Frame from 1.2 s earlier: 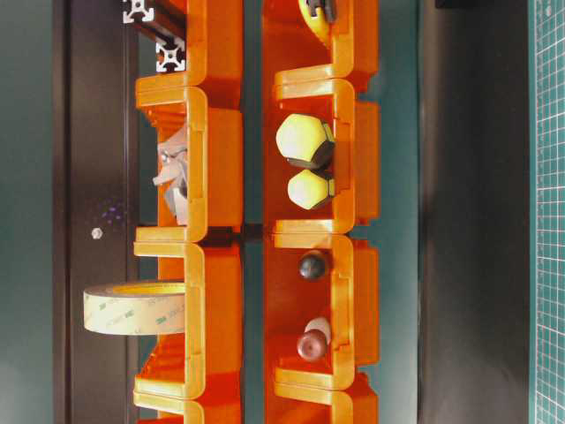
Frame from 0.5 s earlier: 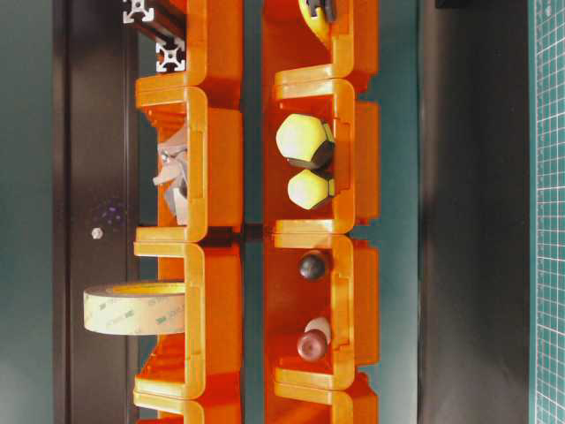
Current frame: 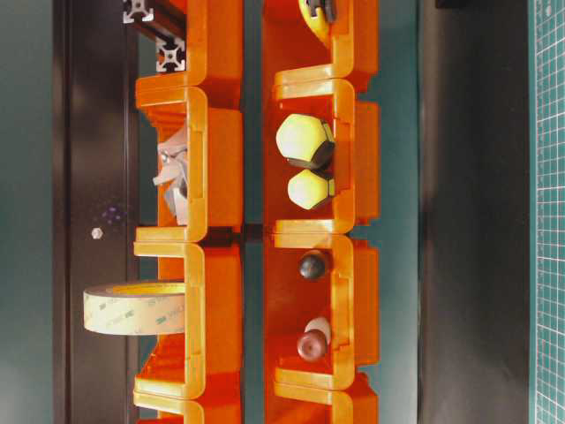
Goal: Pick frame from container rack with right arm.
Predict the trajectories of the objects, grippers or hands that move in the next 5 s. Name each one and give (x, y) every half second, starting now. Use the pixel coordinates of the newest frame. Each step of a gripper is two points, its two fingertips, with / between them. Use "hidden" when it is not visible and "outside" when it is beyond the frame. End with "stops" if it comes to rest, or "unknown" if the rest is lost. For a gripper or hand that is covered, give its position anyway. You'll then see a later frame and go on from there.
black aluminium extrusion frame: (166, 28) (166, 28) (166, 28) (166, 28) (166, 28) (152, 20) (129, 7) (20, 21) (187, 54) (440, 142) (512, 243)
black robot gripper: outside outside outside outside (124, 28)/(205, 23) outside outside outside outside (384, 122)/(456, 90) (468, 237)/(531, 208)

